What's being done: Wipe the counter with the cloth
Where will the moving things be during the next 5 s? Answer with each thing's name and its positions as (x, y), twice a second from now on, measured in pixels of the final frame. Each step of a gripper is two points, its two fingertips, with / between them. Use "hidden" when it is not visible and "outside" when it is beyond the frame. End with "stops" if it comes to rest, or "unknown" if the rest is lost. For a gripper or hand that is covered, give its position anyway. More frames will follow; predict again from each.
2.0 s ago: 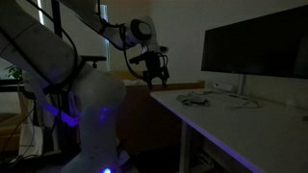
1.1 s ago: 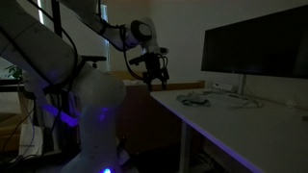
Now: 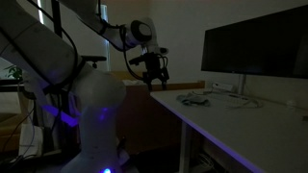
gripper: (164, 89)/(152, 90) (165, 84)/(152, 86) (155, 72)/(140, 75) (154, 49)/(136, 56) (149, 19)/(130, 33) (146, 15)/(126, 30) (146, 15)/(126, 30) (155, 16)/(134, 30) (167, 22)/(148, 33) (169, 25)/(152, 34) (168, 37)/(153, 43)

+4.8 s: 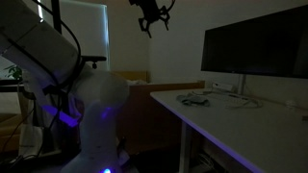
gripper: (168, 31)/(152, 38) (170, 47)/(156, 53) (171, 54)/(159, 56) (172, 53)/(160, 55) (173, 62)/(165, 62) (175, 70)/(169, 69) (183, 72)/(177, 71) (191, 75)/(185, 74) (193, 86)/(188, 84) (190, 93)/(185, 92) (190, 97)/(184, 95)

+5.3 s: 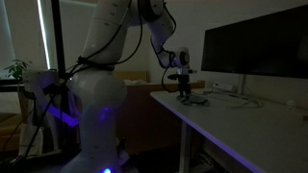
grey-green cloth: (193, 100) (192, 100) (186, 99) (175, 97) (170, 94) (173, 93) (179, 94) (184, 97) (189, 99) (196, 101) (204, 104)
gripper: (187, 99)/(182, 97) (184, 100)/(181, 99) (179, 99)/(179, 99) (165, 97)/(165, 96) (163, 94)/(162, 94) (165, 90)/(165, 90) (173, 90)/(173, 90) (175, 94)/(175, 94) (180, 96)/(180, 96) (188, 95)/(188, 95) (194, 96)/(194, 96)

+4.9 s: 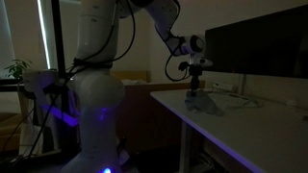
grey-green cloth: (203, 103) (214, 106) (228, 120) (246, 135) (261, 146) (272, 151) (281, 153) (281, 151) (274, 145) (277, 144) hidden
gripper: (193, 97)/(193, 97) (204, 95)/(204, 95) (216, 106)/(216, 106) (226, 116)/(225, 116) (240, 129)/(239, 129) (257, 139)/(256, 139) (272, 142)/(271, 141) (267, 139)/(266, 138) (243, 131)/(243, 130) (255, 134)/(255, 134) (289, 145)/(289, 145)

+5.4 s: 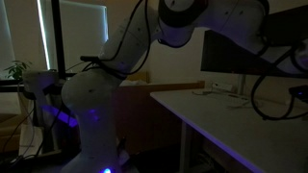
grey-green cloth: hidden hidden hidden hidden hidden hidden hidden hidden (260, 128) (239, 122) (220, 117)
gripper: outside outside outside outside outside outside (292, 134)/(293, 134) (263, 124)/(263, 124) (243, 120)/(243, 121) (226, 116)/(226, 116) (209, 112)/(209, 112)

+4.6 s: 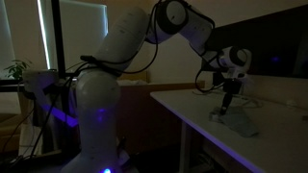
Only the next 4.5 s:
grey-green cloth: (234, 121) (216, 116) (213, 114) (204, 109) (193, 103) (184, 99) (178, 96) (175, 95) (175, 95) (178, 93)
gripper: (223, 115)/(222, 115) (206, 111)/(205, 112) (202, 111)/(202, 111) (200, 109)/(200, 109) (185, 102)/(185, 102) (176, 99)/(176, 99) (169, 96)/(169, 96) (167, 95)/(167, 95) (167, 95)/(167, 95) (171, 93)/(171, 93)

